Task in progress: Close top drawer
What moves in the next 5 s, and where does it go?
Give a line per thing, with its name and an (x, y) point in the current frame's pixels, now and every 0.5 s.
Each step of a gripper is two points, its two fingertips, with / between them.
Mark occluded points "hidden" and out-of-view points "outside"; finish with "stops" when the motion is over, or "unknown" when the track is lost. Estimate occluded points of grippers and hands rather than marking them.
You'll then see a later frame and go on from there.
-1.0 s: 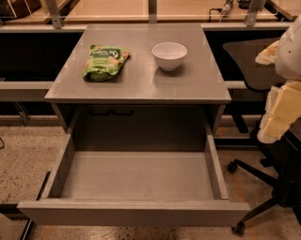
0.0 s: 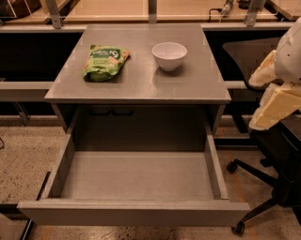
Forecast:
grey top drawer: (137, 166) (137, 166) (137, 166) (137, 166) (137, 166) (137, 166) (137, 166) (137, 166) (137, 166) (137, 164) (138, 157)
robot gripper with tan fingers: (254, 126)/(251, 83) (252, 136)/(251, 106) (250, 146)/(250, 129) (247, 156)/(247, 148) (239, 168)/(239, 160) (232, 186)/(231, 177) (225, 202)/(224, 192) (218, 217)/(218, 207) (214, 228)/(214, 218) (210, 230)/(210, 220) (209, 227)/(209, 217)

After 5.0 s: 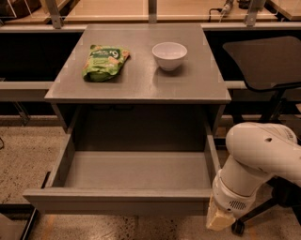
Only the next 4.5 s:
grey top drawer: (138, 157) (138, 152) (139, 137) (139, 133) (139, 133) (140, 120) (140, 113) (141, 110) (141, 107) (141, 106)
robot gripper with tan fingers: (209, 227)/(209, 217) (203, 220)/(203, 211) (198, 195)/(198, 187) (197, 191)/(197, 183) (196, 176)/(196, 169) (196, 155)/(196, 149) (197, 150)/(197, 144) (198, 154)/(199, 147) (198, 147)/(198, 142) (198, 146)/(198, 140)

